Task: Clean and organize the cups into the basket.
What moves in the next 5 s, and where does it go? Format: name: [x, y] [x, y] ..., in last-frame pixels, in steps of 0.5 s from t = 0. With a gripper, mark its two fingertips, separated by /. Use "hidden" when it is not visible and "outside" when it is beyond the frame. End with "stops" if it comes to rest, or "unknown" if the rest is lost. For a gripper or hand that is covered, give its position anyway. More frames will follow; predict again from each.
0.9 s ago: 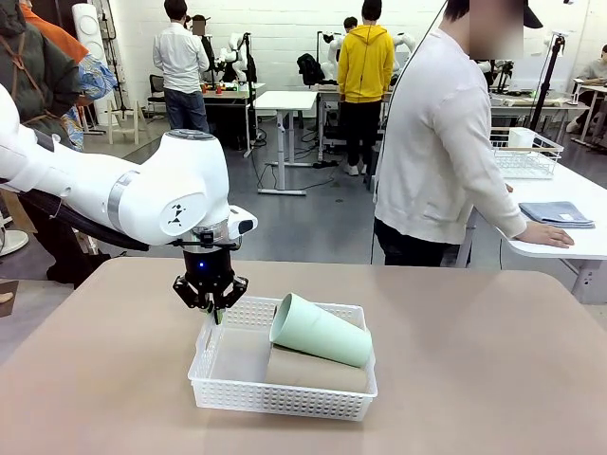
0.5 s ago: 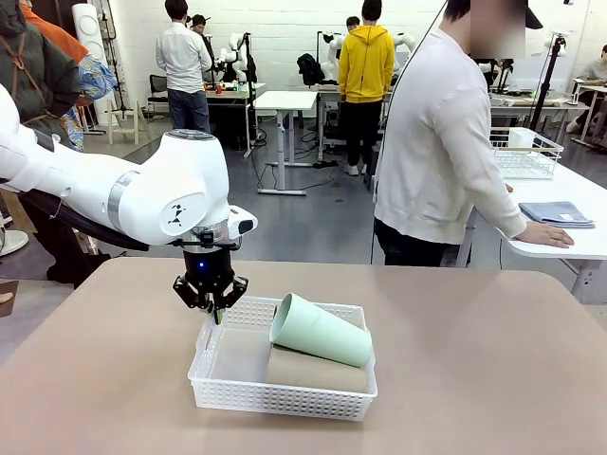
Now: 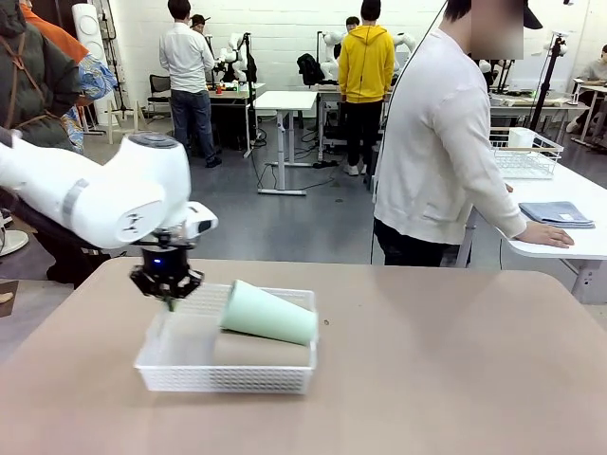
white plastic basket: [230, 339] [171, 327] [158, 322] [146, 318] [144, 315] [147, 314] stops
mint green cup: [267, 313] [207, 299] [192, 295] [178, 291] stops
beige cup: [261, 355] [198, 339] [183, 333] [168, 328] stops
robot's left gripper: [174, 308]/[171, 308] [113, 300]/[110, 299] [83, 301]/[80, 301] [86, 295]/[83, 295] [114, 286]/[85, 281] [121, 285]/[81, 278] [119, 284]/[78, 277] [113, 270]/[67, 268] [84, 241]/[25, 246] [82, 251]/[22, 254] [85, 251]/[26, 256]

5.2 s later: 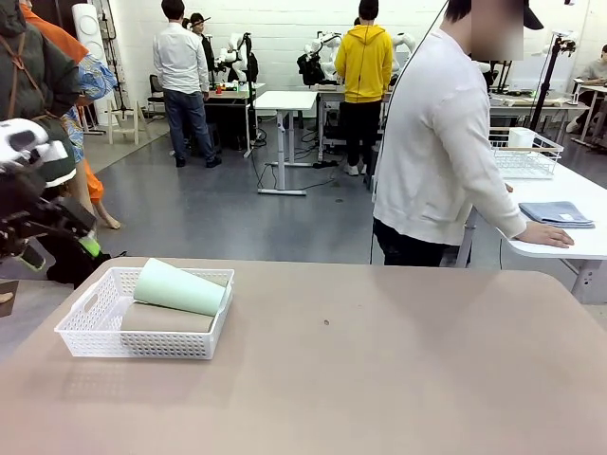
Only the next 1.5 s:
robot's left gripper: [93, 253]/[41, 265] outside outside outside

